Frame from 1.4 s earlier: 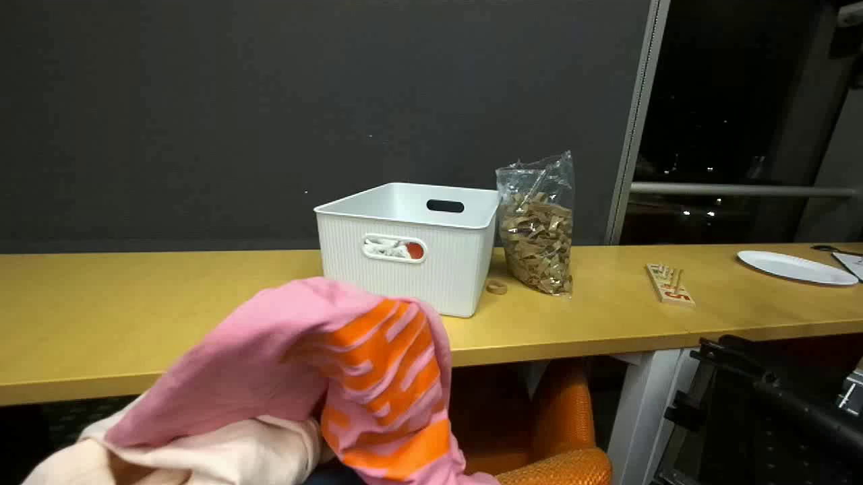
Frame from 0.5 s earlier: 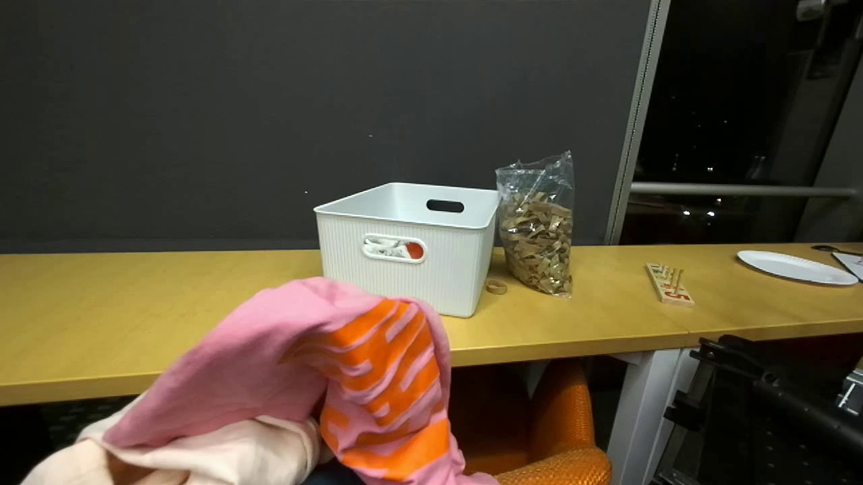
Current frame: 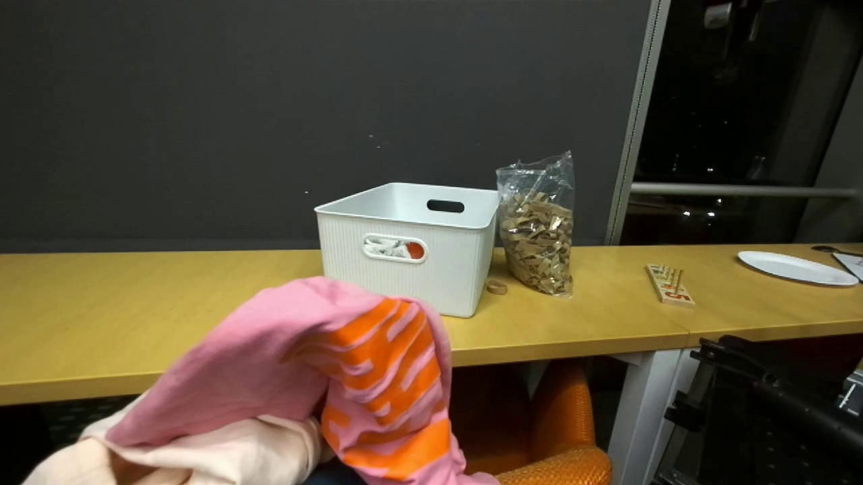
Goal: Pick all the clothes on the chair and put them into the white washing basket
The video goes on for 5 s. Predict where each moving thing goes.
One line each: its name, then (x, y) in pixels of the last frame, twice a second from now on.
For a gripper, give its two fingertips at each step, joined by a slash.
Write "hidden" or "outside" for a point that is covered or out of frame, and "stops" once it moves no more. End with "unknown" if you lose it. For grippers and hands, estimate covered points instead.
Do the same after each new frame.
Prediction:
gripper: (724, 82)/(714, 64) (634, 160)/(627, 157) (560, 223)/(556, 238) (512, 246)/(526, 283) (453, 234)/(491, 280) (402, 245)/(450, 278) (385, 230)/(427, 264) (382, 247)/(470, 318) (401, 255)/(488, 321) (364, 304)/(446, 372) (357, 360)/(398, 397)

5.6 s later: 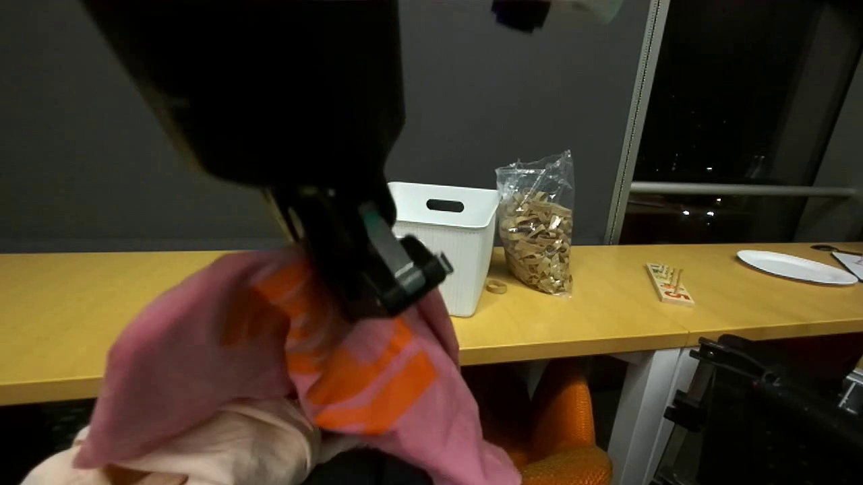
pink shirt with orange print: (299, 362) (349, 154) (525, 84) (503, 110) (487, 130) (478, 148) (458, 189) (429, 237) stops
gripper: (352, 301)/(357, 306) (412, 59)/(416, 63) outside (547, 27)/(548, 29) (491, 85)/(491, 87) (494, 101)/(494, 102) (445, 148)/(446, 152) (430, 143)/(433, 162) (406, 165)/(421, 193) (446, 178)/(504, 200) (450, 201)/(527, 213)

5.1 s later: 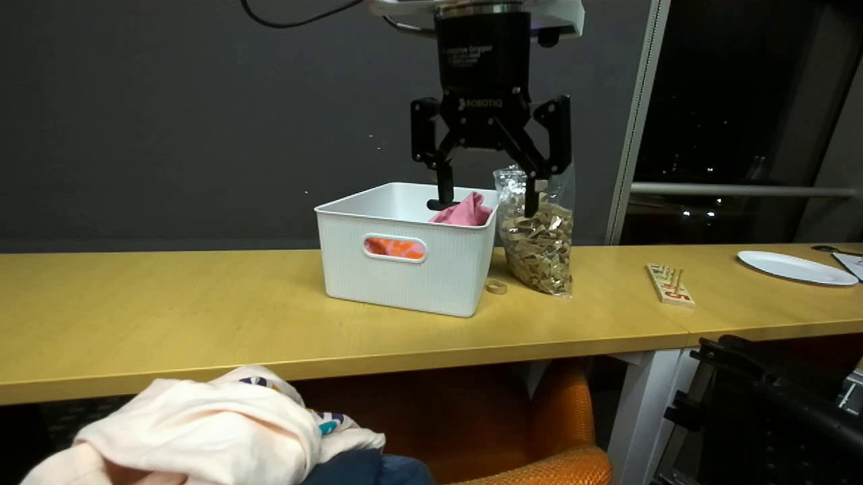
cream shirt: (206, 439) (206, 439) (206, 439) (206, 439) (206, 439) (211, 444) (220, 453) (220, 450) (209, 437) (279, 293) (349, 149)
navy blue garment: (365, 474) (365, 474) (365, 474) (365, 474) (365, 474) (364, 476) (361, 480) (358, 477) (347, 458) (374, 329) (401, 200)
gripper: (449, 202)/(527, 214) (432, 188)/(510, 199) (394, 186)/(466, 207) (325, 249)/(407, 274) (289, 313)/(387, 328) (276, 423)/(387, 421) outside outside (302, 429)/(317, 430) (302, 220)/(313, 223) (377, 60)/(386, 63)

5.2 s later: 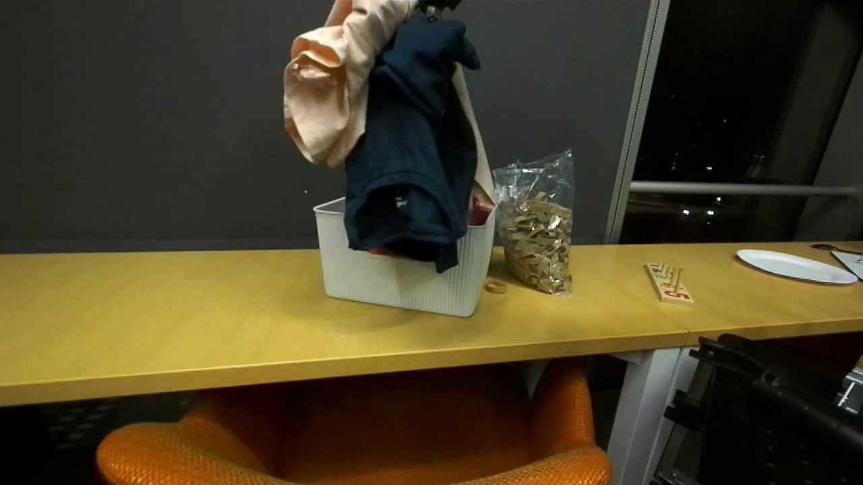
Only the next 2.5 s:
cream shirt: (378, 92) (390, 134) (403, 177) (413, 213) (414, 222) (415, 230)
navy blue garment: (411, 148) (415, 175) (419, 202) (421, 225) (418, 232) (415, 238)
gripper: (415, 39)/(422, 42) (452, 76)/(456, 79) (432, 150)/(435, 153) (407, 194)/(410, 197) (413, 215)/(419, 222) (404, 179)/(420, 198)

